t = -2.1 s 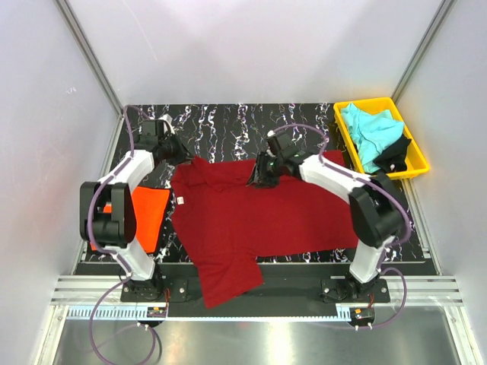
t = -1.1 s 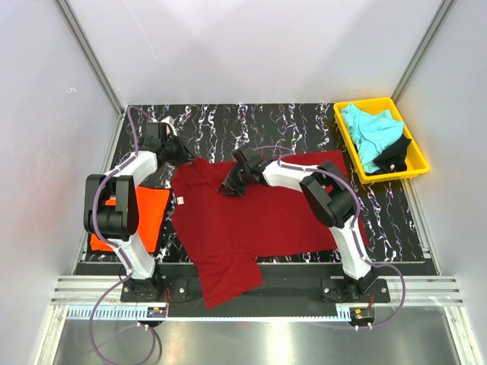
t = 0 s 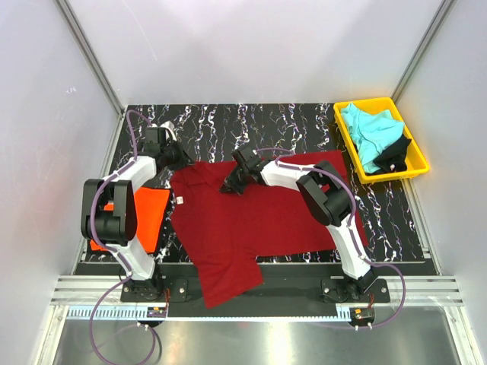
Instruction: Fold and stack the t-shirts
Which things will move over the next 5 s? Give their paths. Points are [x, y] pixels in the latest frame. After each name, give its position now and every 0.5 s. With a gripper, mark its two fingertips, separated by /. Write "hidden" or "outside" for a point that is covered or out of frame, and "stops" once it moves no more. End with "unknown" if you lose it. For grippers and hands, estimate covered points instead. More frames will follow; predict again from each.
left gripper: [194, 162]/[192, 164] [194, 163]/[192, 165] [193, 165]/[190, 167] [190, 183]/[188, 185] [190, 204]/[188, 206] [191, 214]/[189, 216] [190, 206]/[185, 210] [186, 179]/[174, 188] [185, 171]/[175, 177] [181, 167]/[174, 169] [175, 166]/[167, 169]
right gripper: [221, 189]/[224, 192] [220, 188]/[223, 190] [219, 189]/[222, 191] [228, 200]/[231, 201] [238, 206]/[241, 208] [243, 209]/[246, 211] [250, 205]/[256, 206] [270, 190]/[283, 191] [281, 188]/[295, 190] [292, 186]/[306, 189] [303, 177]/[316, 181]

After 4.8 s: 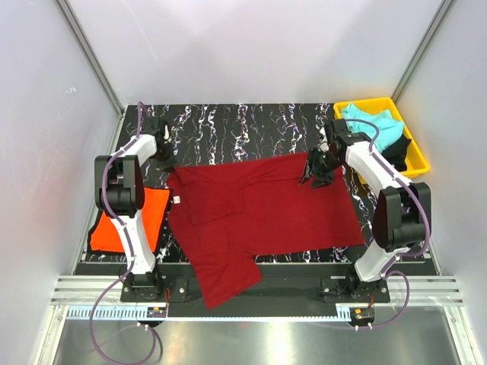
left gripper: [175, 168]/[171, 170] [174, 161]/[158, 167] [203, 200]/[187, 207] [213, 253]/[201, 261] [217, 269]/[207, 281] [213, 272]/[206, 284] [211, 277]/[206, 283] [214, 273]/[210, 278] [227, 261]/[222, 265] [217, 259]/[213, 263] [213, 257]/[208, 261]
right gripper: [300, 183]/[314, 187] [310, 163]/[322, 168] [323, 191]/[338, 198] [320, 203]/[335, 210] [319, 205]/[334, 213] [317, 205]/[333, 213] [317, 205]/[333, 213] [325, 207]/[339, 214] [368, 216]/[376, 225] [361, 225]/[370, 234] [356, 228]/[364, 237]

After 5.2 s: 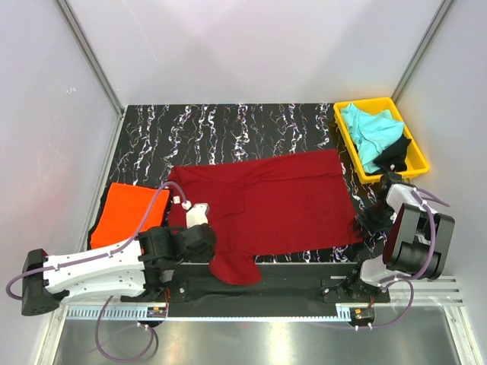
dark red t-shirt: [257, 211] [257, 211] [257, 210] [257, 210] [258, 209] [258, 208] [260, 201] [261, 191] stops
left gripper: [212, 256]/[208, 260] [210, 255]/[205, 259] [209, 253]/[205, 257] [209, 252]/[204, 256] [208, 249]/[203, 253] [207, 242]/[202, 246] [205, 220]/[201, 224] [201, 192]/[198, 195] [200, 175]/[196, 178] [198, 171]/[194, 174] [198, 170]/[190, 174]
right gripper: [354, 227]/[361, 236] [357, 227]/[363, 236] [352, 228]/[358, 236] [346, 229]/[354, 237] [345, 230]/[351, 236] [347, 229]/[351, 232] [348, 213]/[351, 216] [344, 194]/[347, 196] [339, 182]/[342, 184] [335, 179]/[338, 180] [332, 173]/[337, 177]

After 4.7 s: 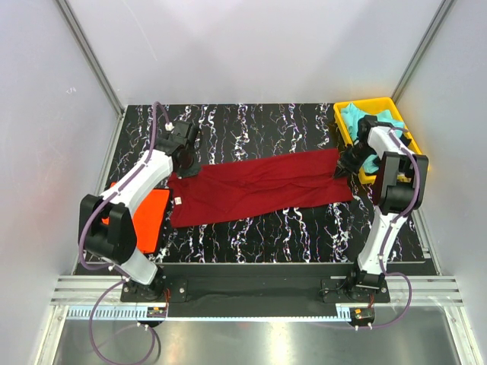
left gripper: [199, 171]/[195, 173] [197, 170]/[185, 175] [191, 173]/[176, 180] [195, 205]/[179, 210] [196, 218]/[181, 222] [193, 219]/[186, 221] [194, 217]/[185, 220] [197, 212]/[181, 215] [198, 218]/[181, 221] [196, 214]/[179, 218] [193, 204]/[177, 211]
right gripper: [334, 176]/[337, 177] [331, 170]/[338, 176] [337, 178]/[350, 185] [341, 186]/[355, 195] [346, 191]/[357, 198] [355, 196]/[360, 200] [346, 192]/[350, 196] [312, 184]/[319, 190] [298, 208]/[304, 209] [299, 201]/[310, 206] [304, 202]/[319, 208]

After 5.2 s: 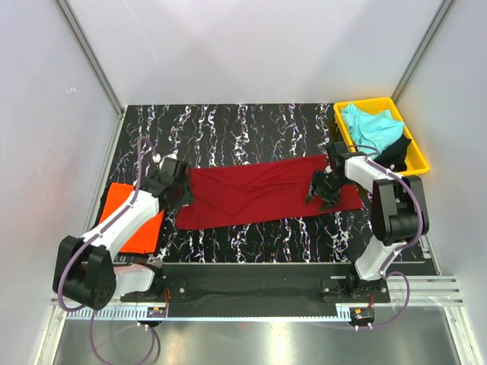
left gripper: [193, 200]/[177, 208] [208, 188]/[186, 202] [203, 166]/[182, 177] [186, 162]/[164, 168] [187, 163]/[168, 167] [184, 165]/[172, 168] [182, 167]/[176, 170] [183, 167]/[178, 169] [187, 169]/[182, 171] [183, 169]/[179, 172] [181, 163]/[174, 166]
right gripper: [306, 203]/[322, 209] [307, 180]/[333, 190] [308, 181]/[334, 192] [300, 166]/[323, 179] [299, 162]/[320, 174] [305, 161]/[317, 168] [310, 160]/[315, 163] [314, 159]/[318, 161] [314, 160]/[318, 161] [314, 162]/[318, 163] [314, 158]/[321, 160]

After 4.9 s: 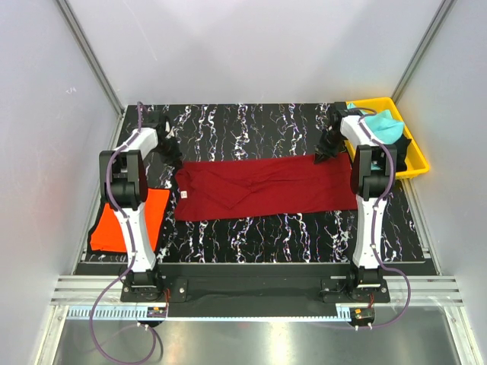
dark red t-shirt: [266, 187] [266, 186] [266, 186] [264, 183] [260, 178] [257, 172] [254, 173] [250, 184] [249, 187] [253, 184] [257, 180]
left gripper: [181, 165]/[177, 167] [183, 153]/[158, 161] [218, 178]/[188, 196] [222, 173]/[193, 194] [216, 155]/[190, 175] [215, 138]/[188, 154] [215, 127]/[189, 142] [219, 124]/[195, 138] [211, 120]/[188, 133] [224, 122]/[200, 135] [238, 124]/[214, 136]
right gripper: [315, 161]/[319, 162] [310, 144]/[330, 154] [298, 177]/[324, 184] [294, 187]/[321, 192] [292, 190]/[320, 193] [291, 197]/[319, 200] [279, 209]/[309, 212] [250, 231]/[281, 235] [255, 230]/[284, 229] [261, 220]/[290, 220] [266, 209]/[296, 211]

